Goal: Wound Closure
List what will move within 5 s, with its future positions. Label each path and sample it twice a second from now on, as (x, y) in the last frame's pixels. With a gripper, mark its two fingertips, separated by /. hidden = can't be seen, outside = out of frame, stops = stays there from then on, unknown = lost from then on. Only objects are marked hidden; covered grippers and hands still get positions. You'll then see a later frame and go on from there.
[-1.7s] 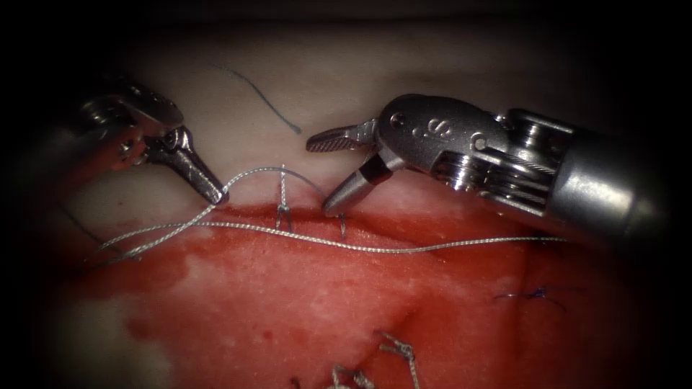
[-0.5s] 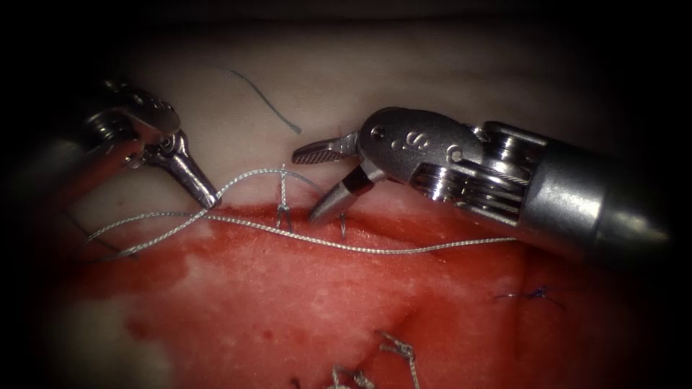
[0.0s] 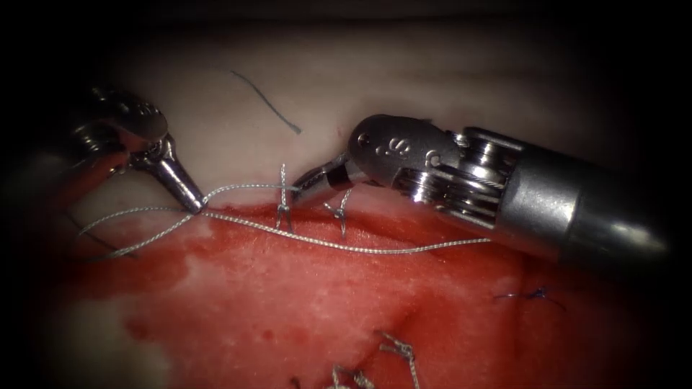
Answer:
braided suture thread: (287, 231) (281, 229) (279, 227) (281, 227) (296, 222) (316, 216) (333, 216) (337, 217) (338, 216) stops
left gripper: (197, 213)/(204, 207) (164, 197)/(189, 185) (138, 150)/(167, 143) (125, 171)/(149, 162) (145, 189)/(162, 181) (174, 201)/(183, 194) (209, 196)/(218, 188) (228, 179)/(238, 172) (247, 170)/(255, 162) (252, 132)/(259, 123) (247, 160)/(255, 153)
right gripper: (294, 201)/(292, 192) (302, 198)/(300, 188) (313, 196)/(311, 185) (320, 193)/(318, 182) (350, 157)/(349, 146) (387, 112)/(387, 103) (359, 152)/(358, 143) (297, 221)/(295, 213) (318, 209)/(317, 202) (337, 199)/(336, 192) (335, 194)/(333, 187)

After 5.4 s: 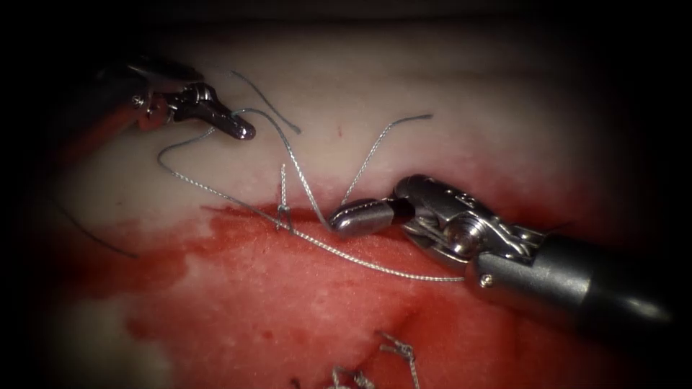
braided suture thread: (335, 210) (336, 215) (337, 223) (338, 222) (338, 217) (342, 219) (350, 203) (346, 202) (344, 206) (347, 212) (352, 215)
left gripper: (247, 139)/(253, 132) (244, 170)/(252, 162) (235, 201)/(242, 193) (230, 193)/(237, 185) (223, 175)/(231, 168) (229, 182)/(239, 173) (195, 174)/(225, 148) (189, 150)/(206, 136) (192, 144)/(201, 137) (205, 149)/(215, 141) (228, 157)/(237, 148)
right gripper: (332, 227)/(330, 219) (330, 214)/(328, 206) (327, 207)/(324, 199) (347, 219)/(337, 192) (384, 244)/(361, 187) (321, 229)/(318, 220) (363, 178)/(361, 170) (370, 178)/(368, 169) (350, 195)/(347, 187) (316, 222)/(314, 215) (308, 233)/(306, 226)

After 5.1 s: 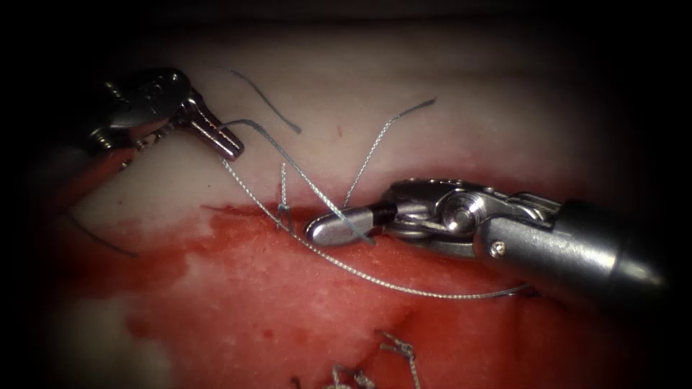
braided suture thread: (354, 216) (364, 215) (365, 226) (369, 230) (373, 233) (372, 224) (368, 224) (364, 224) (363, 225) (364, 221) (361, 215)
left gripper: (234, 159)/(242, 150) (264, 149)/(270, 140) (261, 199)/(268, 190) (264, 213)/(272, 205) (268, 227)/(276, 219) (263, 202)/(271, 194) (266, 204)/(274, 196) (269, 206)/(277, 198) (269, 227)/(277, 220) (265, 219)/(272, 213) (254, 202)/(263, 193)
right gripper: (308, 234)/(306, 227) (329, 225)/(325, 219) (353, 165)/(349, 159) (346, 160)/(343, 155) (339, 156)/(337, 150) (350, 167)/(348, 163) (346, 170)/(344, 165) (343, 172)/(339, 168) (342, 137)/(341, 131) (355, 103)/(357, 95) (343, 100)/(347, 91)

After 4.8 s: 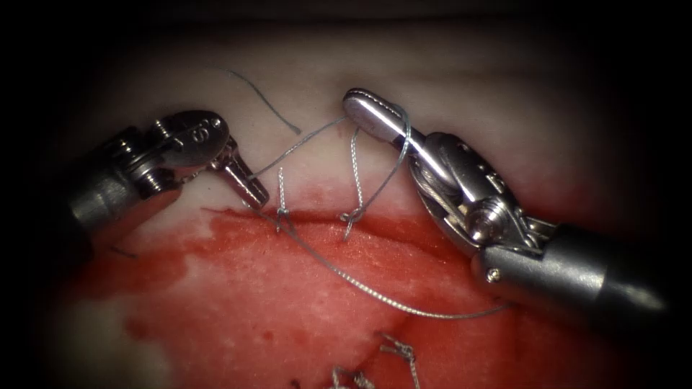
braided suture thread: (364, 217) (359, 218) (357, 225) (356, 227) stops
left gripper: (258, 209)/(267, 200) (254, 205)/(262, 198) (255, 218)/(262, 212) (250, 226)/(257, 220) (246, 234)/(253, 228) stops

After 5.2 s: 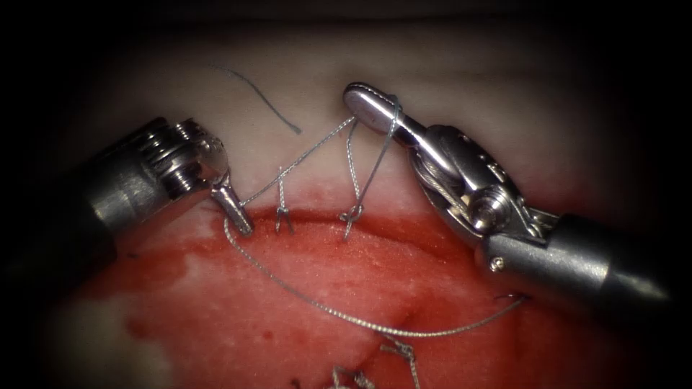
braided suture thread: (354, 230) (358, 255) (356, 260) (350, 253) (354, 247) (358, 242) (356, 244) (350, 248) (357, 256) stops
left gripper: (245, 236)/(252, 229) (245, 236)/(252, 229) (238, 228)/(245, 221) (226, 215)/(233, 208) (237, 197)/(244, 188) (252, 181)/(259, 171) (249, 186)/(257, 176) (228, 195)/(237, 186) (238, 201)/(247, 192) (234, 200)/(242, 191) (232, 196)/(240, 188)
right gripper: (346, 93)/(349, 85) (320, 142)/(328, 123) (309, 166)/(323, 135) (307, 174)/(327, 130) (305, 212)/(314, 184) (297, 255)/(294, 245) (283, 269)/(280, 260) (321, 230)/(319, 221) (312, 248)/(310, 238) (321, 239)/(319, 230) (336, 254)/(323, 218)

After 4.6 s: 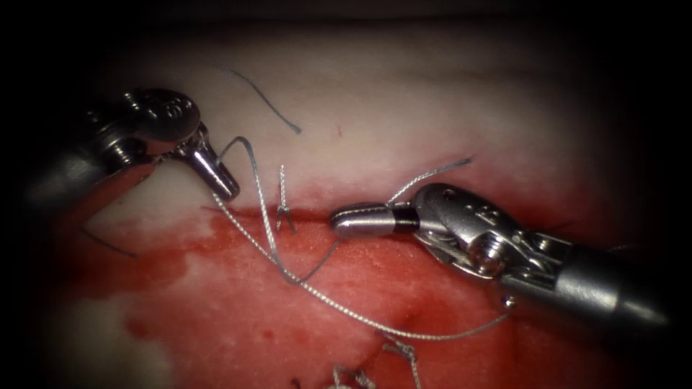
braided suture thread: (355, 252) (356, 252) (356, 256) (357, 261) (357, 263) (358, 263) (365, 262) (374, 260) (379, 260) (383, 260) (385, 258)
left gripper: (229, 200)/(238, 191) (232, 196)/(241, 187) (232, 204)/(240, 196) (231, 213)/(239, 205) (230, 217)/(238, 209) (233, 218)/(241, 210) (249, 215)/(258, 207) (272, 209)/(280, 200) (280, 214)/(288, 205) (281, 246)/(289, 237) (281, 295)/(290, 286)
right gripper: (332, 226)/(331, 217) (337, 261)/(321, 218) (332, 260)/(317, 216) (327, 258)/(312, 215) (324, 259)/(309, 216) (321, 261)/(306, 218) (299, 250)/(290, 221) (256, 259)/(255, 251) (246, 261)/(244, 252) (259, 183)/(259, 174) (256, 129)/(262, 120)

